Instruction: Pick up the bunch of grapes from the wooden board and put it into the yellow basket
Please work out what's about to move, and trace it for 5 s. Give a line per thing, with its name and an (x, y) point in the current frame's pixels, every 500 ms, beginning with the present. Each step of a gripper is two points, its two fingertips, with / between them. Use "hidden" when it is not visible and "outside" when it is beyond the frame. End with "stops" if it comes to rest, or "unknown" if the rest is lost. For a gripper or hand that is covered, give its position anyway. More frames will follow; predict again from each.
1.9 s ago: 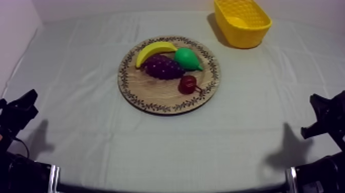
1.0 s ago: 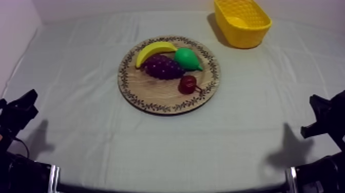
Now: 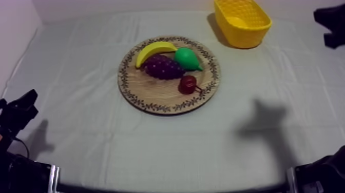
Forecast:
right gripper: (314, 15)/(318, 10) outside outside outside outside outside (176, 12)/(175, 3) (180, 35)/(178, 9) (176, 48)/(174, 23) (165, 66)/(165, 40) (163, 74)/(164, 49)

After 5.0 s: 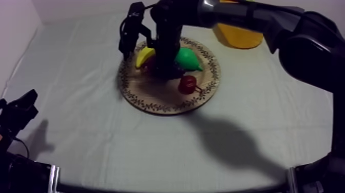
purple bunch of grapes: (163, 67) (163, 67) (163, 67) (163, 67) (168, 51) (197, 35) (252, 12) (280, 17) hidden hidden hidden
green pear: (188, 59) (188, 59) (188, 59) (184, 58) (177, 60) stops
right gripper: (163, 74)/(164, 49) (162, 82)/(163, 56) (162, 82)/(164, 58) (163, 79)/(165, 59) (170, 61)/(172, 43) (200, 50)/(205, 29) (249, 24)/(261, 8) (272, 25)/(289, 12) outside outside outside

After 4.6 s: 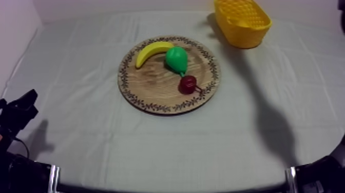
right gripper: outside outside outside (236, 11)/(253, 9) (247, 8)/(268, 4) (267, 10)/(293, 6) (291, 43)/(318, 36) (305, 88)/(327, 72) (310, 103)/(318, 97) stops

